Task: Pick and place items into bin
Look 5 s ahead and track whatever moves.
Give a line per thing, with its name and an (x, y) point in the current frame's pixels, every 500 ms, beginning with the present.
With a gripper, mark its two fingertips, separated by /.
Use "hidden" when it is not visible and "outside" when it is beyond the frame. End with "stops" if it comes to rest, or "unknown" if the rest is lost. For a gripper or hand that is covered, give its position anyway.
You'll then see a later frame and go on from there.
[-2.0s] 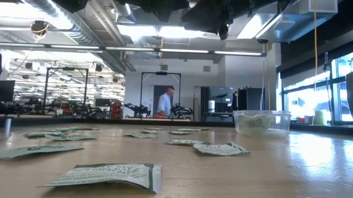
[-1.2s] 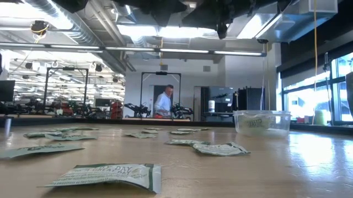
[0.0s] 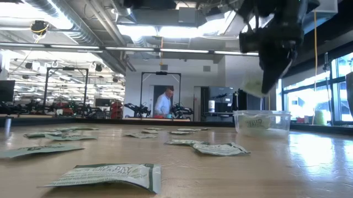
green sweetener packet: (254, 87) (255, 111) (256, 122) (256, 127) stops
green sweetener packet: (62, 130) (62, 130) (62, 130) (62, 130) (84, 115) (121, 91) (158, 66) (170, 46) (181, 26) (188, 14) (197, 25)
robot's left gripper: (172, 8)/(175, 7) (144, 60)/(145, 58) (99, 96)/(97, 96) (77, 125)/(73, 126) (72, 133)/(71, 133) (97, 114)/(96, 114) (166, 56)/(166, 56) (182, 2)/(182, 2) outside outside outside
robot's right gripper: (265, 93)/(265, 93) (269, 117)/(269, 117) (265, 105)/(265, 104) (262, 103)/(262, 103) (262, 103)/(262, 103) (249, 99)/(249, 99) (214, 71)/(210, 71) (194, 25)/(189, 28) (193, 9)/(187, 14) (190, 11)/(189, 11) (193, 21)/(193, 21)

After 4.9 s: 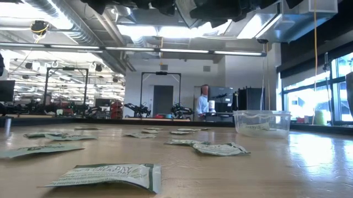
green sweetener packet: (188, 15) (235, 66) (257, 98) (261, 117) (258, 125) stops
green sweetener packet: (44, 134) (44, 134) (44, 134) (44, 134) (44, 134) (44, 134) (44, 134) (50, 129) (110, 87) (170, 42) (181, 26)
robot's left gripper: outside (143, 48)/(136, 43) (131, 57)/(125, 52) (118, 70)/(113, 65) (93, 107)/(87, 106) (73, 119)/(66, 119) (63, 136)/(56, 138) (60, 136)/(59, 136) (127, 86)/(127, 87) (180, 22)/(181, 22) (182, 19)/(182, 19)
robot's right gripper: (191, 16)/(191, 16) (246, 73)/(245, 73) (265, 106)/(265, 106) (264, 115)/(264, 115) (259, 113)/(259, 111) (259, 111)/(259, 109) (254, 103)/(256, 101) (255, 103)/(256, 101) (222, 63)/(224, 64) (190, 37)/(192, 40) (183, 23)/(185, 27)

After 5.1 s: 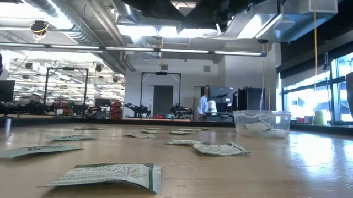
green sweetener packet: (182, 23) (182, 23) (184, 24) (199, 32) (248, 74) (254, 108) (259, 119) (263, 125) stops
green sweetener packet: (71, 137) (71, 137) (71, 137) (71, 137) (71, 137) (71, 137) (71, 137) (71, 137) (71, 137) (79, 128) (119, 91)
robot's left gripper: (182, 18)/(182, 18) (186, 12)/(187, 12) (186, 12)/(186, 12) (172, 34)/(176, 36) (151, 73)/(149, 69) (151, 73)/(149, 70) (150, 74)/(149, 70) (128, 87)/(125, 85) (105, 112)/(99, 112) (93, 144)/(89, 145) (90, 134)/(90, 134)
robot's right gripper: (182, 22)/(185, 26) (181, 20)/(185, 25) (183, 23)/(183, 24) (200, 34)/(200, 34) (251, 78)/(250, 78) (262, 112)/(262, 112) (261, 112)/(260, 113) (254, 113)/(254, 113) (253, 112)/(253, 113) (253, 112)/(254, 113) (252, 108)/(253, 109)

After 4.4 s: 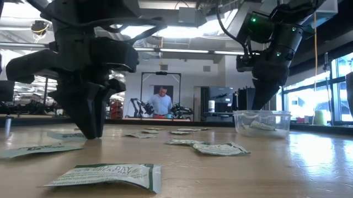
green sweetener packet: (71, 136) (111, 98) (151, 61) (178, 38) (184, 34) (188, 19) (189, 18) (191, 27) (220, 57) (256, 92) (266, 121)
robot's left gripper: (95, 142)/(90, 143) (92, 140)/(91, 140) (156, 62)/(156, 62) (185, 29)/(185, 29) (187, 23)/(187, 23) (191, 8)/(191, 8) (191, 5)/(191, 5) (185, 14)/(188, 16) (164, 48)/(166, 48) (127, 86)/(127, 84) (100, 104)/(101, 104)
robot's right gripper: (253, 112)/(254, 113) (253, 111)/(253, 112) (223, 80)/(224, 82) (197, 37)/(197, 39) (194, 28)/(194, 34) (190, 17)/(191, 25) (190, 20)/(191, 25) (192, 26)/(192, 26) (222, 60)/(222, 60) (269, 93)/(269, 93) (272, 103)/(272, 104)

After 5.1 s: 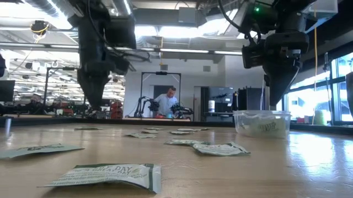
green sweetener packet: (88, 129) (90, 125) (92, 121) (107, 105) (165, 46) (181, 13) hidden hidden hidden hidden hidden
robot's left gripper: (95, 109)/(97, 109) (98, 124)/(97, 125) (94, 133)/(94, 134) (115, 115)/(115, 115) (179, 30)/(179, 30) outside outside outside outside outside outside
robot's right gripper: (273, 104)/(272, 105) (273, 104)/(273, 105) (273, 104)/(273, 105) (264, 95)/(264, 96) (218, 43)/(216, 45) (206, 6)/(199, 17) outside/(196, 2) outside outside outside outside

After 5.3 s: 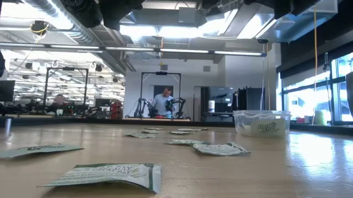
green sweetener packet: hidden hidden hidden (246, 80) (263, 113) (261, 120) stops
green sweetener packet: (37, 150) (37, 150) (37, 150) (37, 150) (37, 150) (37, 150) (37, 150) (41, 148) (62, 139) (100, 119) (131, 92)
robot's left gripper: outside outside outside (168, 62)/(162, 59) (138, 71)/(128, 66) (119, 105)/(108, 102) (85, 138)/(74, 139) (69, 145)/(57, 147) (66, 161)/(65, 161) (138, 101)/(138, 101) (175, 58)/(175, 58)
robot's right gripper: outside outside outside (237, 78)/(237, 78) (259, 116)/(259, 116) (254, 116)/(254, 117) (253, 114)/(254, 116) (254, 115)/(254, 116) (254, 115)/(254, 116) (234, 94)/(236, 96) (196, 57)/(196, 61)

